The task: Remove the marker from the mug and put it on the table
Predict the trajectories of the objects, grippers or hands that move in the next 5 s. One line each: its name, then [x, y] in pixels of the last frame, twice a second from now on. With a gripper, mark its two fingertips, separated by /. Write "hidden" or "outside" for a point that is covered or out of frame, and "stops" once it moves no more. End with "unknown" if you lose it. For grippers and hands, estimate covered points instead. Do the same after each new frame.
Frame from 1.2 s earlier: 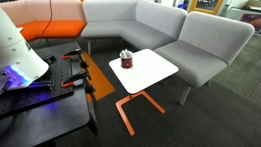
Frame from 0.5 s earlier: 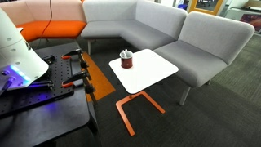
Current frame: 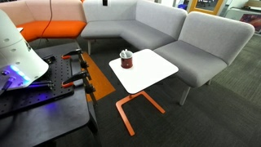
white marker with black cap: [126, 57] [126, 57] [126, 57] [126, 57] [126, 57] [126, 55] [125, 52] [124, 49] [128, 44] [133, 40] [138, 46]
gripper: [106, 6]/outside [111, 38]/[115, 30] [113, 39]/[118, 32] [116, 45]/[120, 39] [122, 54]/[127, 49] [125, 58]/[129, 55] [125, 59]/[127, 57] [123, 51]/[125, 50] [120, 36]/[121, 34] [132, 40]/[132, 39] [140, 48]/[140, 46]

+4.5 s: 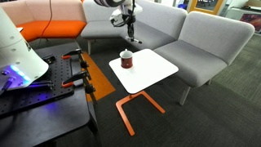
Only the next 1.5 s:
white marker with black cap: [134, 40] [138, 46] [142, 52] [145, 56]
gripper: [133, 41]/[133, 40] [140, 48]/[140, 47] [144, 56]/[145, 55] [147, 52]/[148, 48]

